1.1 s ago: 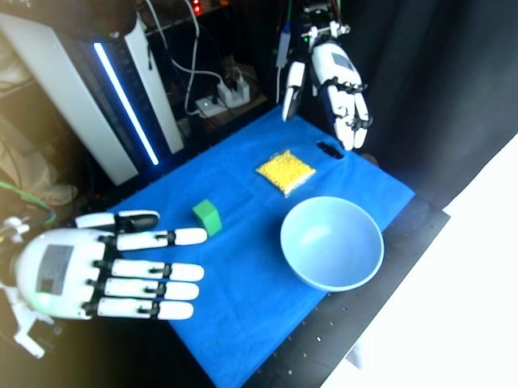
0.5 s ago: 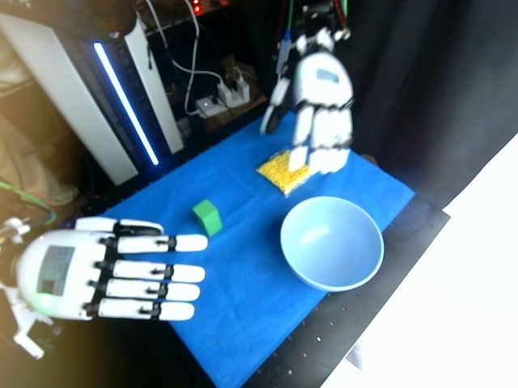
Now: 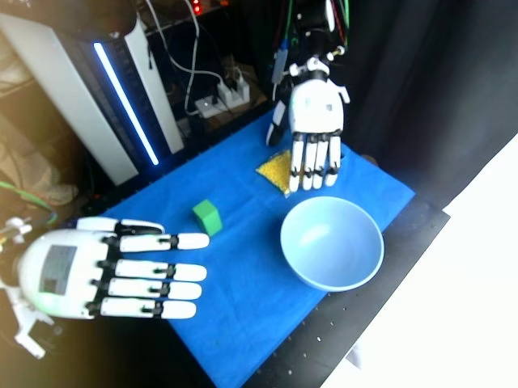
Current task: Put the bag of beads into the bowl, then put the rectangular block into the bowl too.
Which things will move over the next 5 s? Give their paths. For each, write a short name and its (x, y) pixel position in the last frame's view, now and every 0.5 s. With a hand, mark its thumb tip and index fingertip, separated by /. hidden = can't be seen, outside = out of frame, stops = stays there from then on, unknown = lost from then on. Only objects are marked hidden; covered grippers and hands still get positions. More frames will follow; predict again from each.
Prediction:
bag of yellow beads: (286, 172) (287, 172) (304, 151) (315, 180) (324, 223) (324, 239) (323, 247) stops
left robot hand: (163, 230)/(207, 240) (163, 230)/(208, 241) (165, 231)/(210, 242) (170, 230)/(216, 239) (176, 229)/(224, 236) (178, 216)/(224, 215) (179, 200)/(224, 191) (197, 200)/(244, 187) (201, 211)/(247, 207) (202, 216)/(233, 213) (210, 204)/(243, 201)
right robot hand: (270, 144)/(293, 190) (274, 157)/(296, 191) (292, 144)/(313, 162) (304, 167)/(335, 194) (314, 201)/(357, 245) (300, 170)/(343, 205) (280, 123)/(320, 143) (277, 116)/(318, 133) (269, 118)/(310, 137) (268, 119)/(308, 139) (268, 120)/(310, 142)

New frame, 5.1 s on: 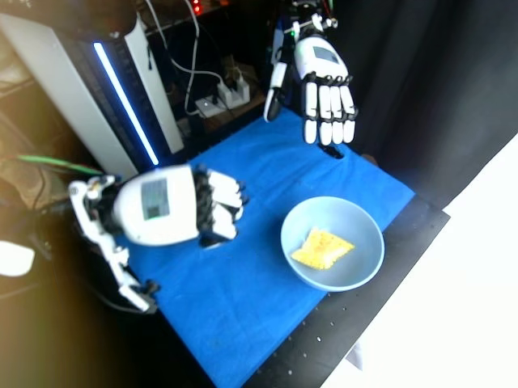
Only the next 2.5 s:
left robot hand: (212, 202)/(244, 199) (285, 190)/(314, 179) (324, 181)/(376, 158) (326, 176)/(396, 147) (194, 186)/(252, 180) (146, 191)/(153, 215)
right robot hand: (268, 120)/(310, 142) (265, 122)/(309, 145) (265, 123)/(308, 147) (264, 121)/(309, 145) (261, 105)/(318, 116) (257, 77)/(333, 74)

